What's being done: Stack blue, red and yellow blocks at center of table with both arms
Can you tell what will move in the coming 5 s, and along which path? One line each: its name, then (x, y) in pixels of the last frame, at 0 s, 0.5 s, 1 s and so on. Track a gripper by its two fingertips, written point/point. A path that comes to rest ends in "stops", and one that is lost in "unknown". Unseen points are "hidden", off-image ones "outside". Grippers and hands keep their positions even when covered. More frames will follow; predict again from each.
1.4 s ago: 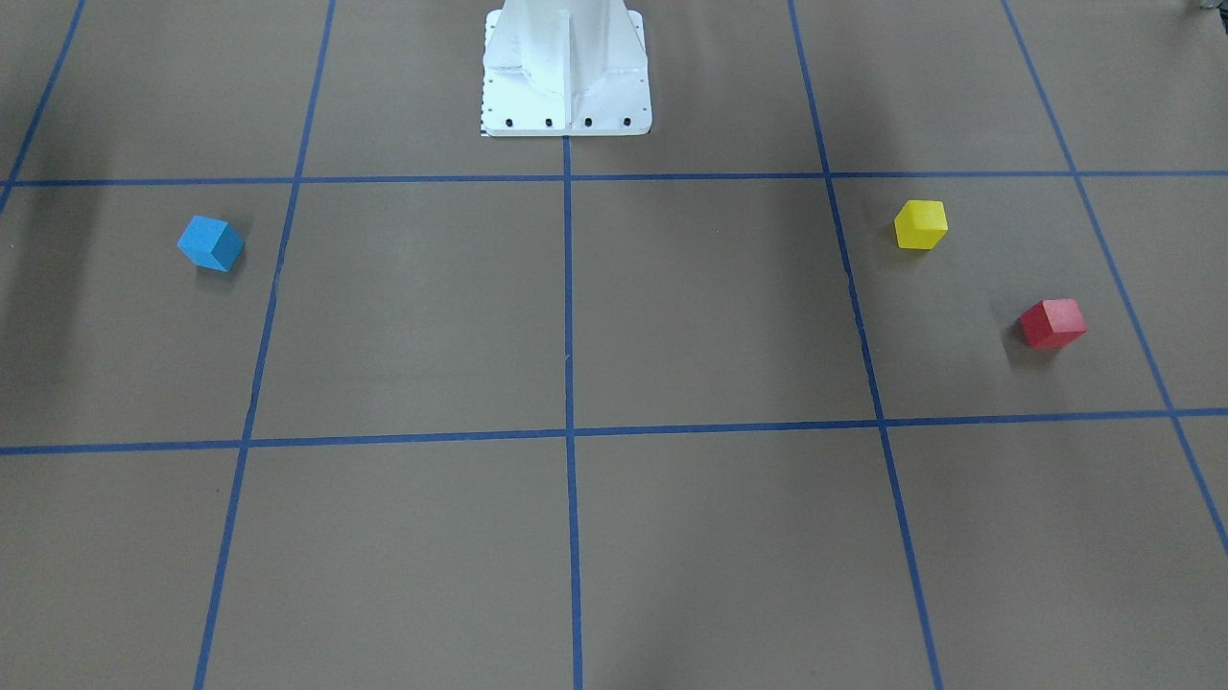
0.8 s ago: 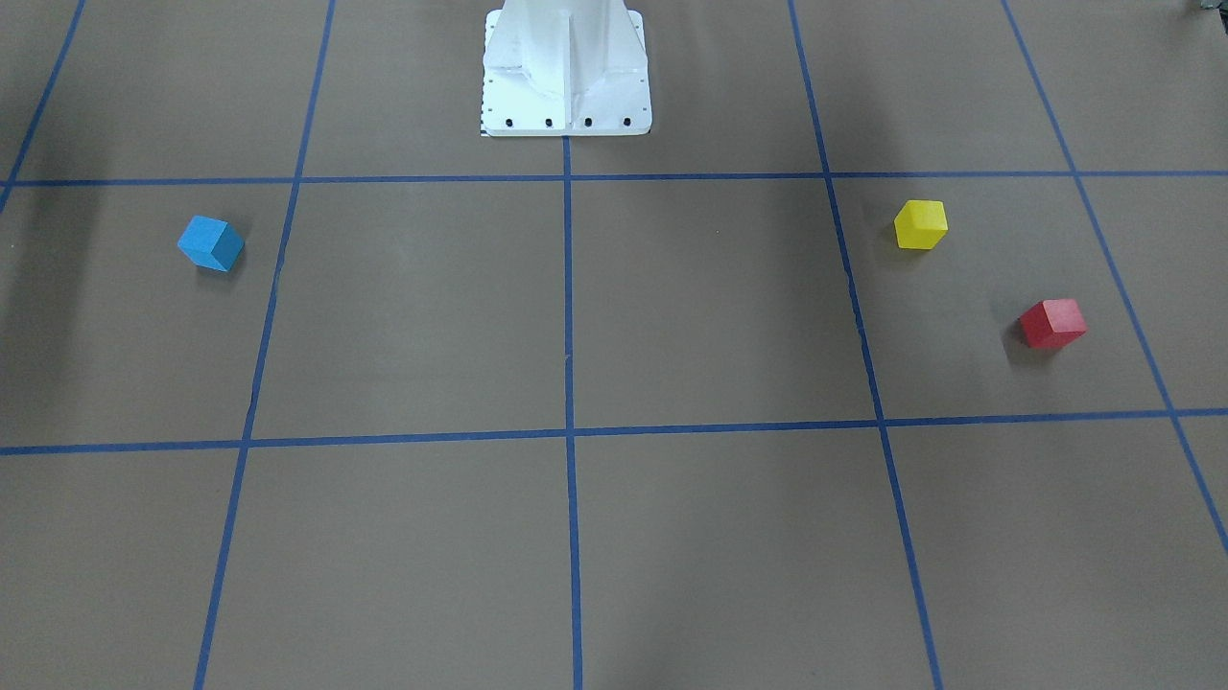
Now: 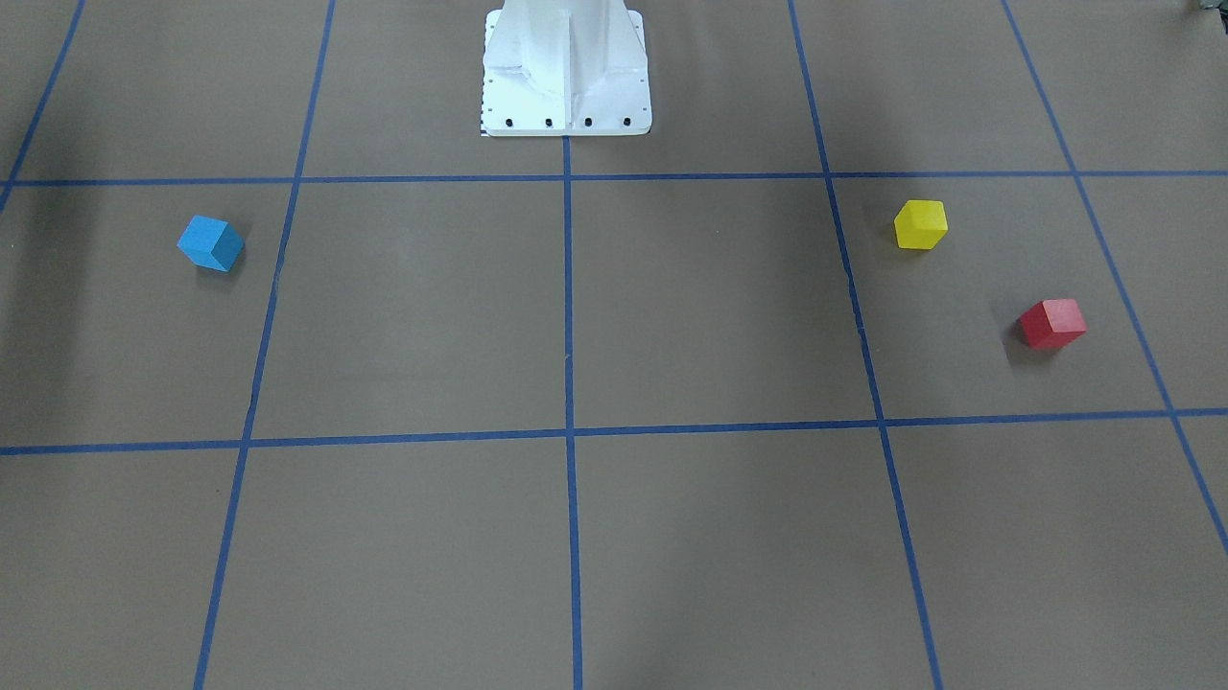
blue block: (211, 243) (211, 243) (211, 243) (211, 243) (211, 243) (237, 253) (284, 270) (326, 286) (404, 297) (502, 312) (570, 322)
robot's right gripper: outside outside (108, 258)/(32, 262) (214, 249)/(145, 245) (233, 241)/(166, 236) (234, 243)/(187, 239) (264, 251)/(226, 250) (385, 299)/(345, 299) (528, 336)/(488, 335) (591, 331)/(553, 331) (606, 325)/(543, 327)

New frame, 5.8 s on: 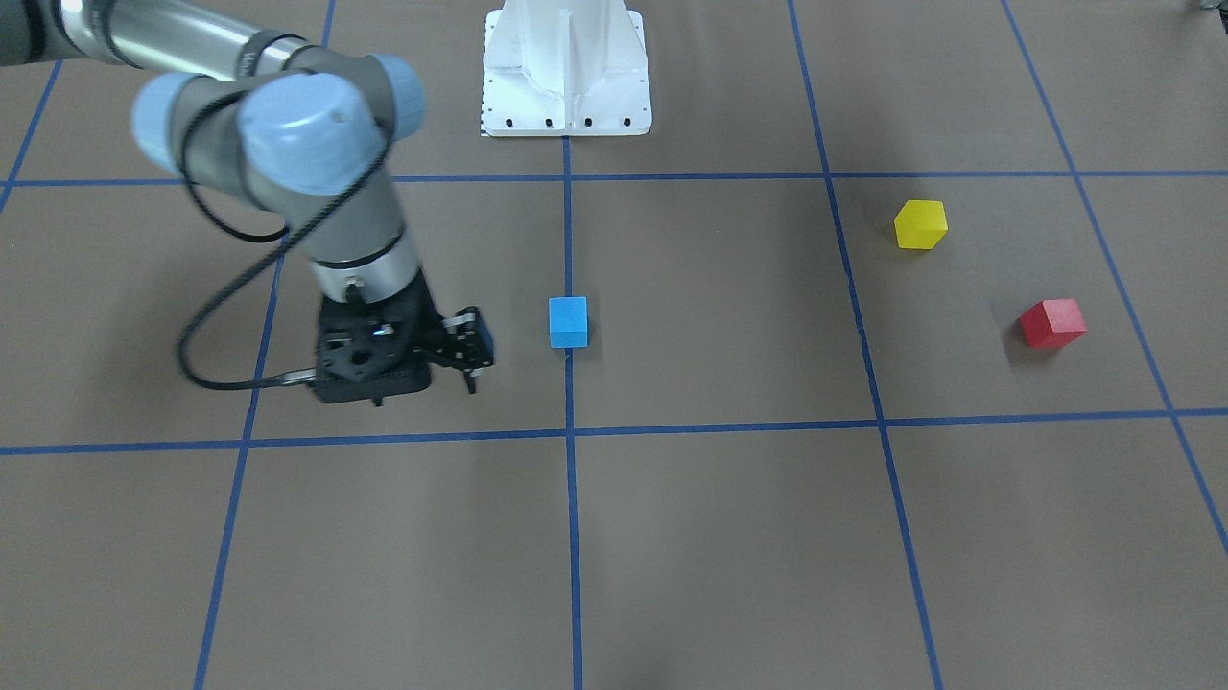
red block: (1051, 324) (1051, 324) (1051, 324) (1051, 324) (1053, 324) (1054, 324) (1055, 324) (961, 321) (857, 318) (755, 313) (653, 309)
robot's left gripper: outside outside/(1182, 210) (1197, 265)/(1125, 262) (1149, 311)/(1081, 308) (1113, 331)/(1048, 326) (1093, 335)/(1031, 329) (1070, 336)/(1033, 331) (1034, 338)/(995, 333) (886, 329)/(843, 326) (678, 318)/(636, 319) (601, 307)/(560, 306)
robot's right gripper: (477, 391)/(391, 401) (133, 404)/(23, 434) outside outside outside outside outside outside outside stops

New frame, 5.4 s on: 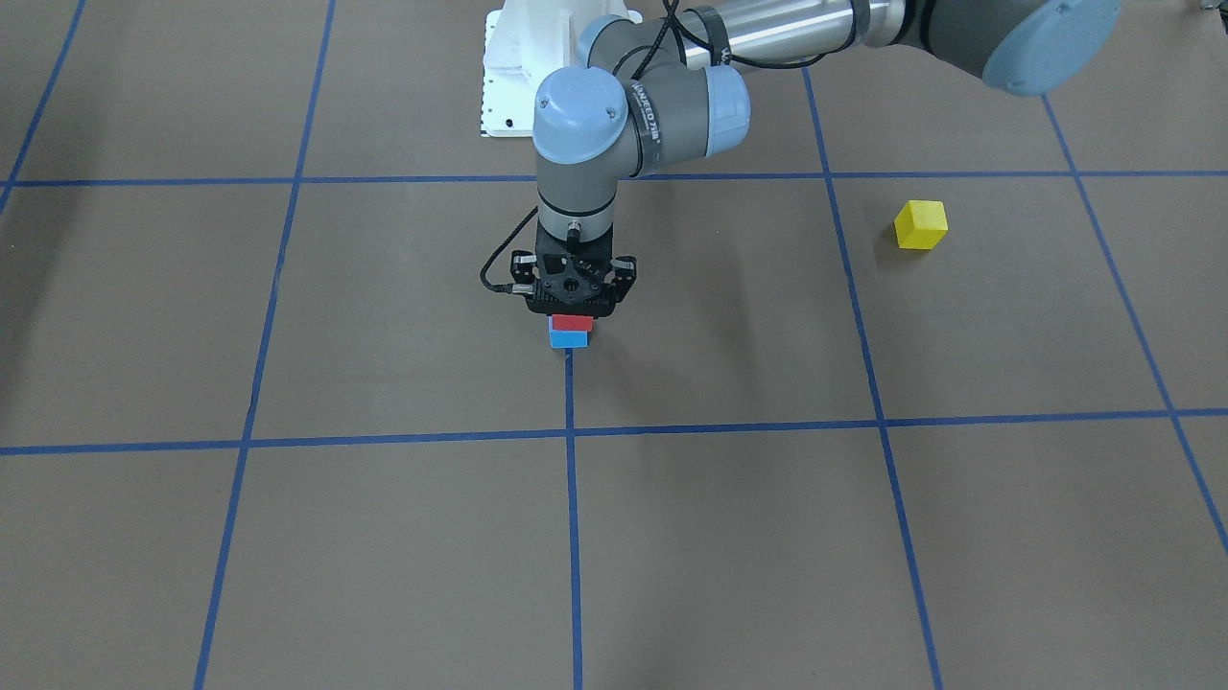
robot's left gripper: (592, 318)/(553, 316) (589, 319)/(550, 317) (595, 315)/(540, 311) (630, 290)/(557, 282) (814, 223)/(741, 213) (938, 191)/(871, 184) (974, 204)/(913, 202) (963, 217)/(903, 216) (945, 216)/(886, 213) (934, 224)/(875, 218) (932, 229)/(879, 222)

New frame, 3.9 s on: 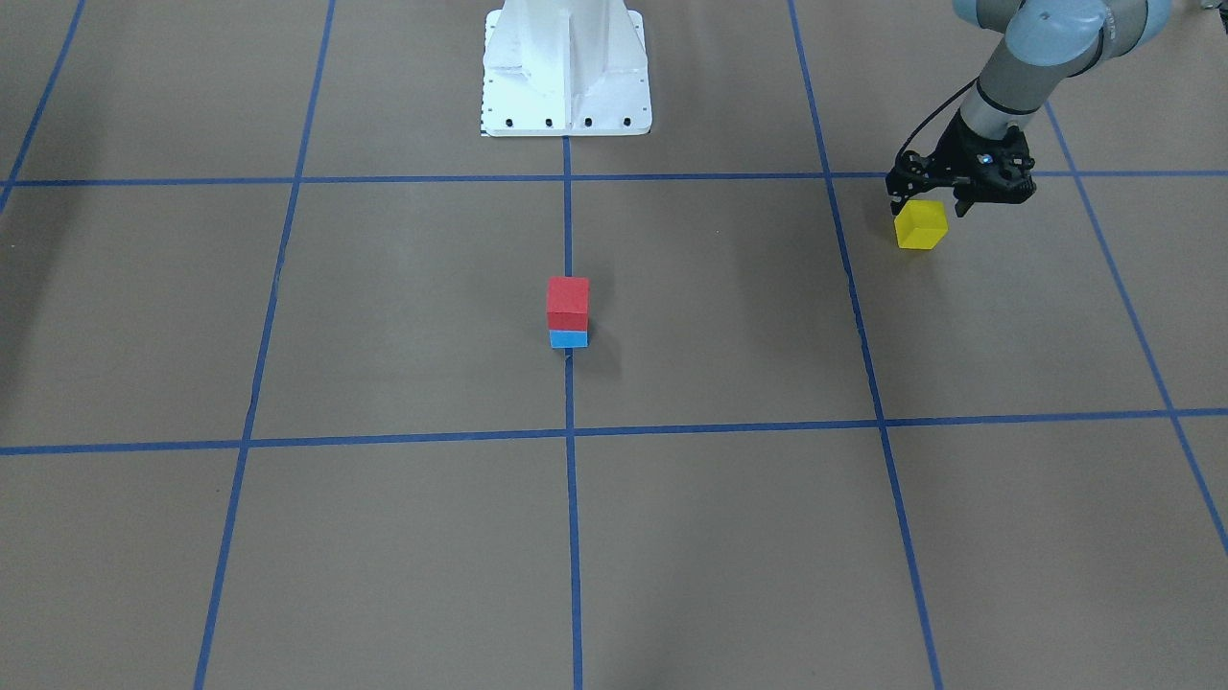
yellow block: (921, 224) (917, 224) (913, 224) (904, 223) (868, 221) (761, 237) (675, 255) (589, 272) (570, 280) stops
robot's left gripper: (948, 216)/(889, 213) (936, 222)/(877, 218) (933, 229)/(878, 222) (918, 230)/(884, 225) (884, 229)/(849, 222) (758, 236)/(718, 232) (639, 256)/(596, 255) (596, 275)/(553, 275) (587, 286)/(546, 285) stops

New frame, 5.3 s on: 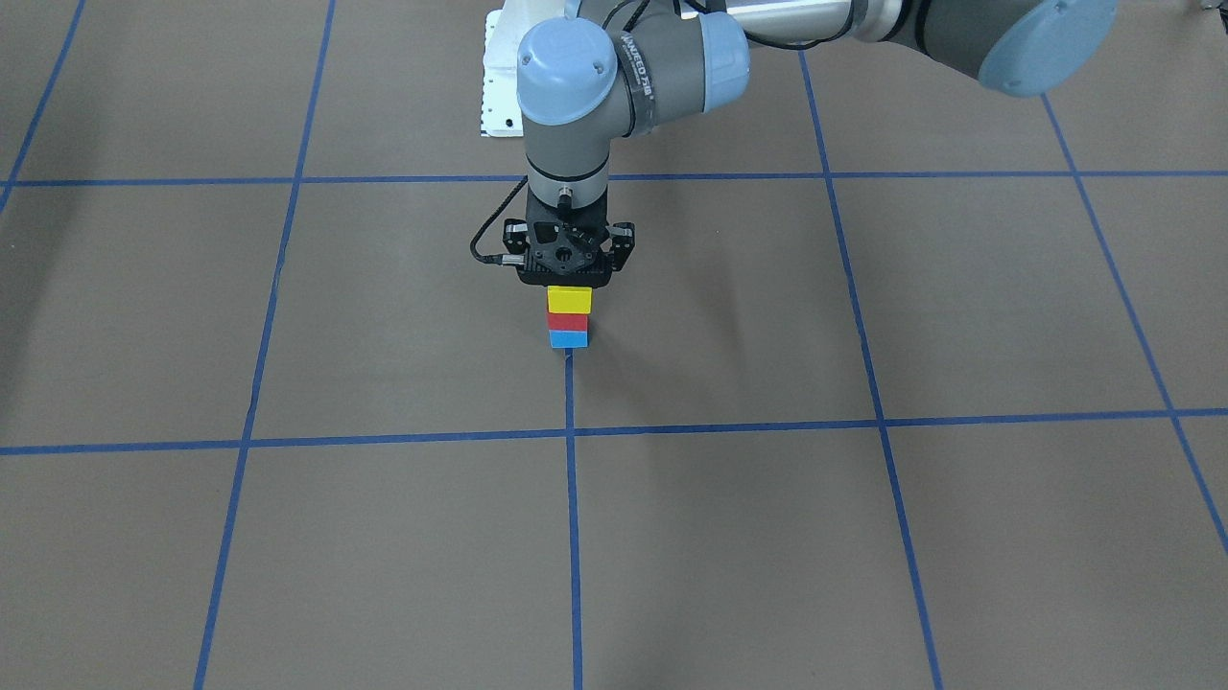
robot's left gripper: (592, 288)/(550, 286) (590, 286)/(548, 285) (602, 281)/(530, 277) (651, 266)/(574, 257) (906, 262)/(823, 242) outside/(1154, 212) outside outside stops

